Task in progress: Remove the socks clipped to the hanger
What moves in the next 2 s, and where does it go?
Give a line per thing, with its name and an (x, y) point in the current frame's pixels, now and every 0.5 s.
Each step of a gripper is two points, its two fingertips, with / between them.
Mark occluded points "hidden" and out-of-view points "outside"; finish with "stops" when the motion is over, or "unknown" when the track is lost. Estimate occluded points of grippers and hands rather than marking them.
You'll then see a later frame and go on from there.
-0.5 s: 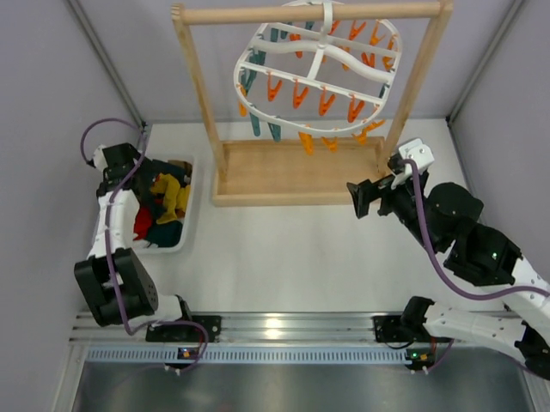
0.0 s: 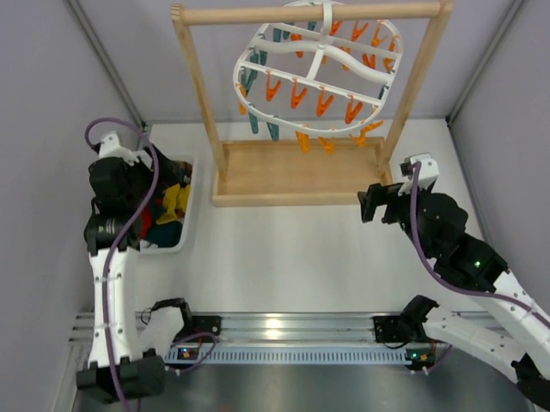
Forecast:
robot's left gripper: (149, 179)/(177, 164) (151, 217)/(186, 214) (152, 223)/(186, 220) (152, 223)/(186, 221) unknown
robot's right gripper: (359, 191)/(396, 183) (388, 209)/(424, 207) stops

